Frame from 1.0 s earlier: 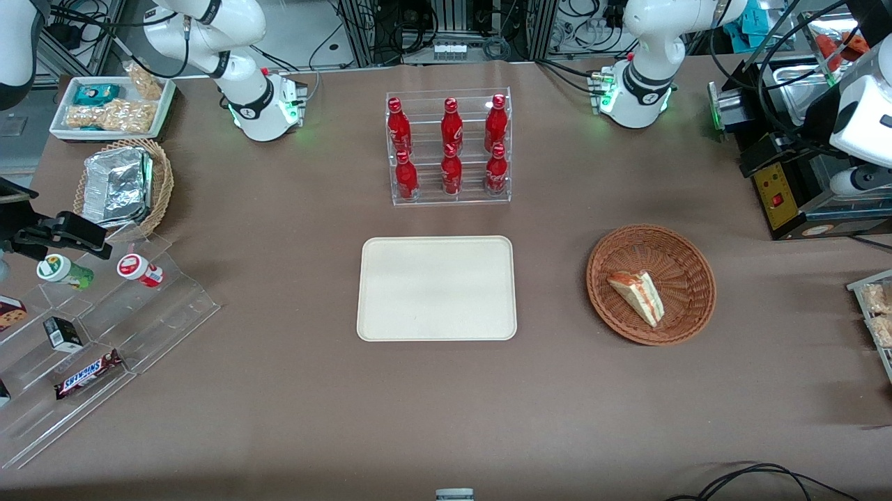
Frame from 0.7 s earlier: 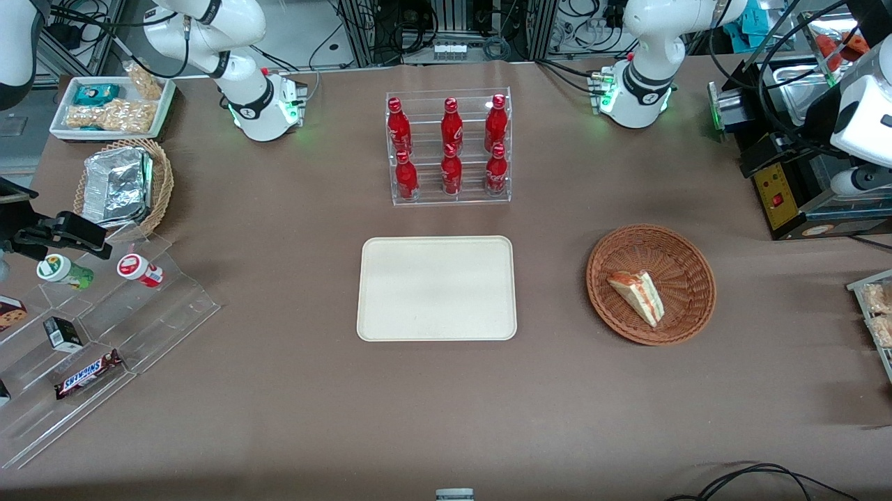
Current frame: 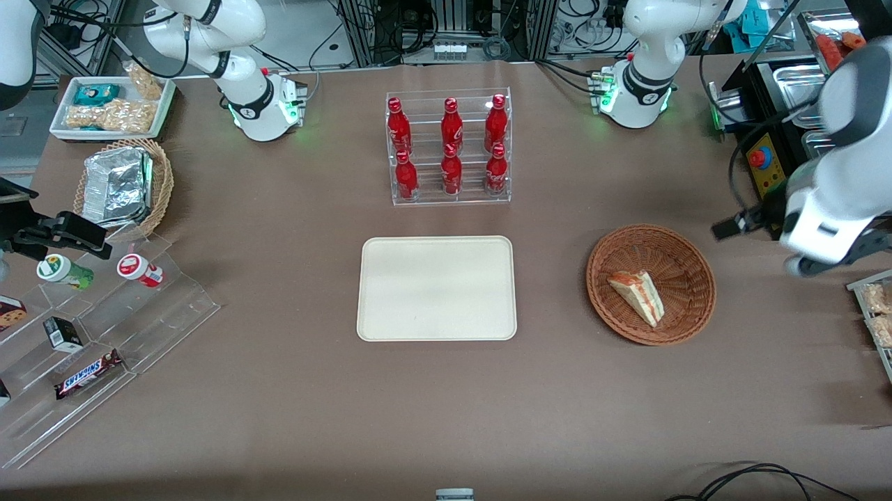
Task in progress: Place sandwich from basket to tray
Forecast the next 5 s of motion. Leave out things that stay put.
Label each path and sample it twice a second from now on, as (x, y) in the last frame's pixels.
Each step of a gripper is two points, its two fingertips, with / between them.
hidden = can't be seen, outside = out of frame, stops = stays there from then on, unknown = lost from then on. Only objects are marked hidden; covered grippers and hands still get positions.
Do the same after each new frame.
wedge sandwich: (638, 295) (638, 295) (638, 295) (638, 295) (639, 295) (642, 294) (625, 289) (547, 292) (472, 297) (440, 295) (438, 298)
gripper: (717, 232)/(764, 214) (677, 272)/(709, 248) (650, 285)/(677, 259) (641, 293)/(667, 267) (627, 299)/(651, 274) (630, 287)/(641, 276) (631, 277)/(637, 272) (535, 273)/(541, 271) (466, 281)/(473, 280) (436, 279)/(443, 278) (416, 287)/(446, 285)

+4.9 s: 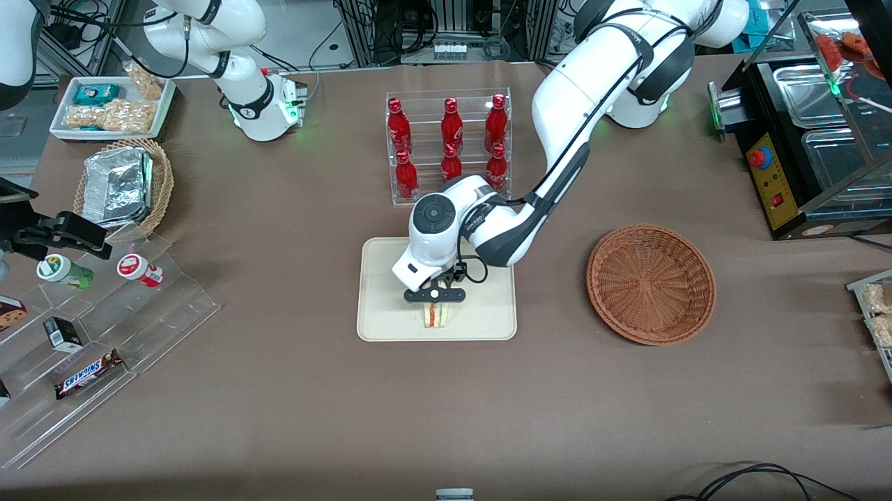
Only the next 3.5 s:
gripper: (422, 284)/(446, 284) (418, 296)/(456, 288) (478, 283)/(522, 267) (645, 214)/(698, 203) (758, 184)/(820, 171) (759, 153)/(821, 144) (761, 155)/(824, 146) (768, 178)/(827, 168)

